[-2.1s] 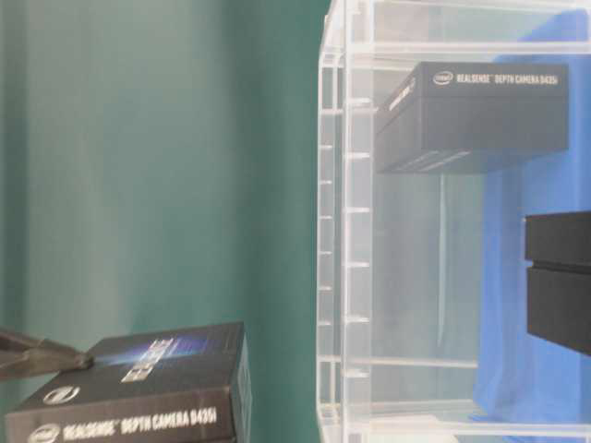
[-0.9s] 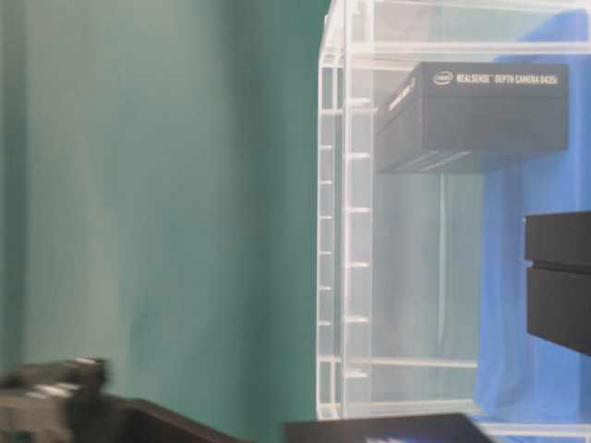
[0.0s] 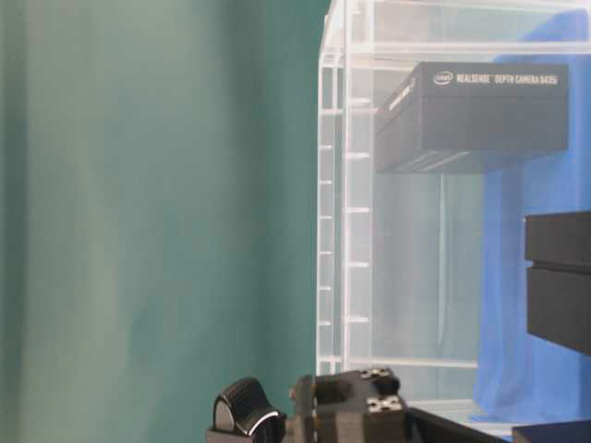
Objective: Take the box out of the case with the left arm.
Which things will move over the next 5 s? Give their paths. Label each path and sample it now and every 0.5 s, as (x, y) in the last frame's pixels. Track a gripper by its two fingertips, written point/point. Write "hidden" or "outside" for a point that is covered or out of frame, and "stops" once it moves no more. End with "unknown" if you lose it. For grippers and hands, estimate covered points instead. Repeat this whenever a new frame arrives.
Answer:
robot's left gripper: outside outside outside outside outside outside outside outside outside outside outside/(218, 434)

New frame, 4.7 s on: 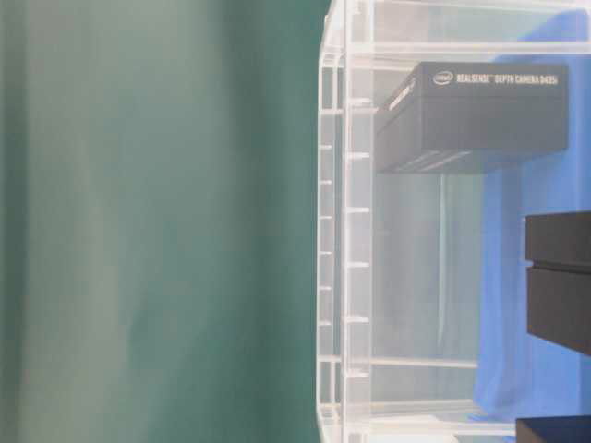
robot's left gripper: outside outside/(209, 362) (243, 305)/(221, 199) (285, 195)/(263, 83) (306, 179)/(289, 68) (308, 172)/(290, 61) (311, 177)/(294, 67) (316, 181)/(301, 71) (322, 183)/(307, 73) (342, 185)/(330, 77) (386, 193)/(377, 85)

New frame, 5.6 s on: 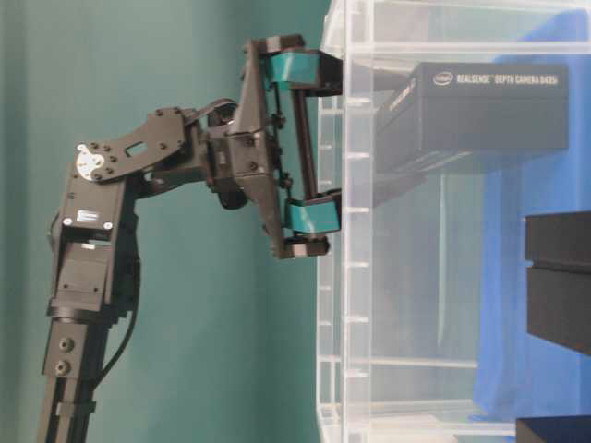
black RealSense camera box: (471, 117) (470, 125) (465, 124) (380, 118) (246, 118) (181, 124) (173, 126) (173, 126) (173, 126) (159, 109) (146, 91)
robot's left gripper: (415, 188)/(404, 82) (438, 193)/(429, 92) (431, 158)/(424, 106) (367, 159)/(360, 106) (220, 150)/(206, 98) (171, 161)/(156, 108) stops

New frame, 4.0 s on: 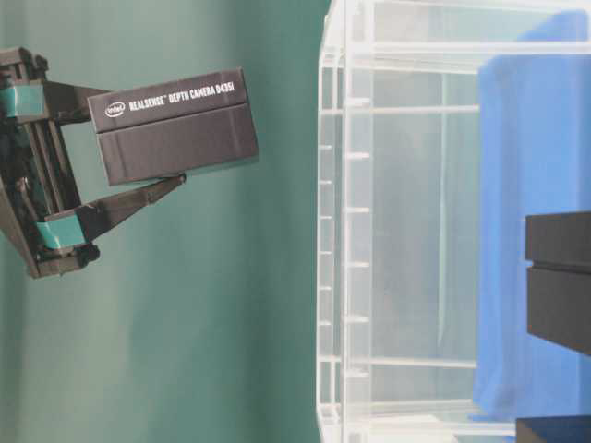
black RealSense camera box: (173, 126) (159, 109) (146, 91) (132, 74) (243, 67) (354, 61) (453, 61) (511, 88) (548, 102) (555, 99) (561, 96)
black box: (560, 280) (560, 280) (560, 280) (560, 280) (560, 280) (560, 280) (560, 280) (560, 280) (560, 283) (560, 291) (560, 298)
robot's left gripper: (171, 162)/(157, 109) (171, 163)/(157, 110) (171, 161)/(156, 107) (141, 131)/(122, 60) (86, 112)/(57, 14) (146, 120)/(121, 21) (391, 135)/(363, 38) (542, 165)/(521, 68) outside/(586, 35) outside outside

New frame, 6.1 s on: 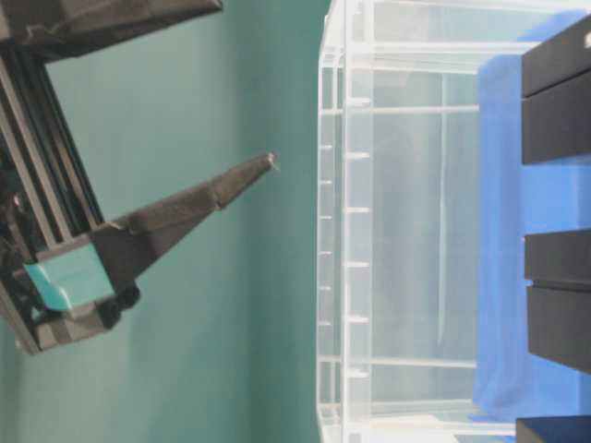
robot's left gripper: (263, 160)/outside (254, 311)/(206, 147) outside/(181, 433) outside outside outside outside outside stops

